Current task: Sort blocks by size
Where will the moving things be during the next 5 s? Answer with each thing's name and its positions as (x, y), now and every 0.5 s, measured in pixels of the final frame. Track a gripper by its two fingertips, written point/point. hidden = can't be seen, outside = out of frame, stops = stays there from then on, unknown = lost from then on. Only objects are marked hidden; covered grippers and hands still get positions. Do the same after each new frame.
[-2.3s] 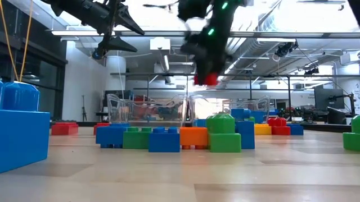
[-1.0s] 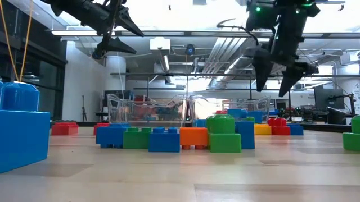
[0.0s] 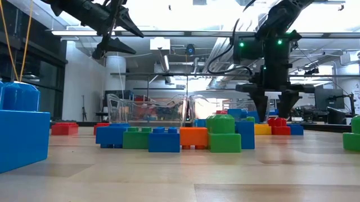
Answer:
large red block: (278, 126) (278, 126) (264, 125) (240, 122) (216, 119) stops
large green block: (355, 135) (355, 135) (355, 135) (355, 135) (355, 135) (355, 135) (358, 136) (354, 137) (330, 123) (253, 68) (239, 88)
small yellow brick: (258, 129) (258, 129) (254, 129) (248, 129) (241, 129) stops
robot's left gripper: (136, 53)/(143, 38) (136, 53)/(143, 39) (136, 53)/(143, 39) (136, 53)/(143, 38) (136, 53)/(143, 38) (137, 51)/(144, 35) (137, 50)/(144, 34) (137, 50)/(144, 34) (137, 50)/(144, 34) (143, 43)/(148, 26) (162, 25)/(165, 3)
robot's right gripper: (263, 123)/(280, 123) (267, 127)/(279, 127) (256, 111)/(264, 112) (224, 70)/(232, 72) (224, 56)/(236, 65) (330, 83)/outside (349, 131)/outside (355, 140)/outside (342, 144)/(359, 142) (235, 72)/(243, 73) (222, 75)/(236, 80)

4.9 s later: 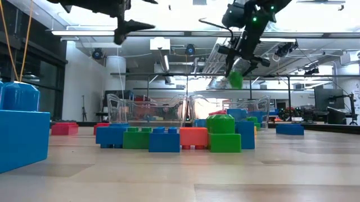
large green block: (236, 80) (253, 122) stops
large green block: (223, 134) (223, 134) (223, 134) (223, 134) (222, 134) (229, 134) (237, 133) (244, 133) (244, 133) (241, 133) (232, 104)
small blue brick: (111, 137) (111, 137) (111, 137) (110, 137) (109, 137) (107, 137) (104, 137) stops
small green brick: (137, 139) (137, 139) (137, 139) (136, 139) (135, 139) (133, 139) (130, 139) stops
small blue brick: (164, 140) (164, 140) (164, 140) (163, 140) (163, 140) (160, 140) (157, 140) stops
small orange brick: (193, 137) (193, 137) (193, 137) (192, 137) (191, 137) (189, 137) (187, 137) stops
small blue brick: (243, 135) (243, 135) (243, 135) (243, 135) (244, 135) (250, 135) (259, 135) (265, 135) (268, 135) (272, 135) (272, 135)
robot's left gripper: (156, 27)/(159, 6) (160, 23)/(162, 1) (142, 28)/(144, 10) (133, 10)/outside outside outside outside outside outside outside (111, 2)/outside
robot's right gripper: (225, 78)/(237, 81) (214, 47)/(230, 62) (174, 68)/(213, 90) (186, 107)/(226, 117) (191, 110)/(232, 117) (193, 120)/(233, 126) (225, 118)/(252, 117) (220, 110)/(246, 109) (221, 133)/(248, 131) (219, 144)/(245, 142) (218, 128)/(233, 127)

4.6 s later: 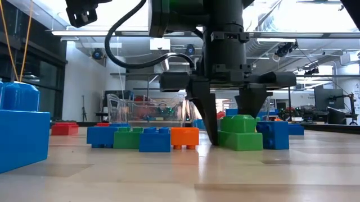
large green block: (240, 134) (230, 97) (221, 73) (204, 111) (200, 123) stops
large blue block: (20, 128) (20, 128) (20, 128) (20, 128) (20, 128) (20, 128) (20, 128) (21, 127) (62, 117) (129, 102) (196, 86)
robot's left gripper: outside (111, 2)/outside outside outside (64, 13)/outside (44, 18)/outside (50, 81)/outside (55, 122)/outside (102, 55)/(87, 55) (167, 52)/(168, 49) (203, 74)/(205, 72)
robot's right gripper: (219, 150)/(244, 148) (216, 107)/(230, 105) (214, 77)/(222, 76) (198, 76)/(216, 73) (190, 26)/(218, 33) outside/(262, 7) outside/(261, 9) outside/(251, 9) outside/(235, 6) outside (202, 3)/(222, 7)

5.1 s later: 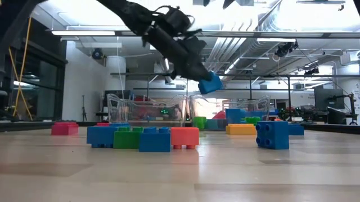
large blue block: (210, 83) (223, 100) (203, 114) (203, 116) (203, 116) (203, 116) (203, 116) (203, 116) (203, 116) (201, 116) (200, 117)
long red block: hidden hidden hidden hidden hidden hidden (349, 50) (236, 51) (221, 93) (205, 105) (202, 107)
robot's left gripper: (206, 81)/(208, 80) (204, 80)/(213, 75) (178, 28)/(182, 16) (144, 5)/outside (146, 13)/outside (146, 13)/outside (145, 15)/outside (145, 13)/outside (146, 11)/outside (146, 13)/outside (145, 16)/outside
robot's right gripper: (205, 7)/(223, 10) (219, 11)/(233, 13) (242, 25)/(258, 31) outside outside outside outside (231, 46)/(238, 50) (216, 73)/(226, 80) (241, 49)/(257, 64) (345, 55)/outside

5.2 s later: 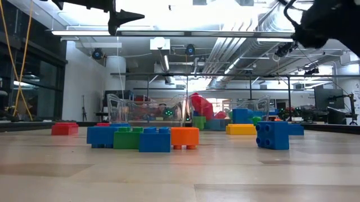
large blue block: hidden hidden hidden hidden (261, 78) (240, 85) (241, 107) (242, 116) stops
small red brick: (65, 129) (65, 129) (65, 129) (65, 129) (65, 129) (65, 129) (65, 129) (65, 129) (66, 129) (67, 129) (111, 63)
robot's left gripper: (145, 16)/outside (145, 16)/outside (145, 16)/outside (145, 22)/(148, 4) (145, 22)/(148, 5) (145, 23)/(148, 6) (73, 79)/(86, 74) (58, 100)/(78, 98) (60, 129)/(83, 126) (59, 137)/(76, 137) (113, 70)/(118, 66)
robot's right gripper: outside outside outside outside (233, 71)/(241, 74) (228, 70)/(241, 76) (221, 66)/(235, 74) (221, 65)/(235, 73) (222, 66)/(236, 73) (224, 67)/(238, 74) (214, 56)/(227, 68)

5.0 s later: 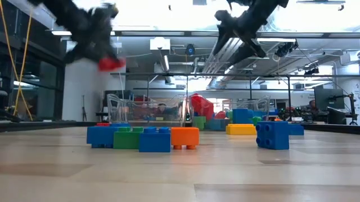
small red brick: (111, 63) (129, 79) (132, 104) (134, 125) (134, 125) (134, 125) (134, 125) (133, 125) stops
small blue brick: (119, 128) (119, 128) (119, 128) (119, 128) (120, 128) (125, 121) (136, 90) (135, 90) (145, 125) stops
robot's left gripper: (113, 70)/(118, 66) (128, 82)/(134, 82) (119, 72)/(132, 66) (112, 106)/(131, 98) (118, 133)/(136, 130) (119, 137)/(131, 136) (145, 64)/(150, 61) (139, 80)/(147, 77) (125, 72)/(135, 63) (101, 110)/(114, 107) (96, 125)/(111, 124)

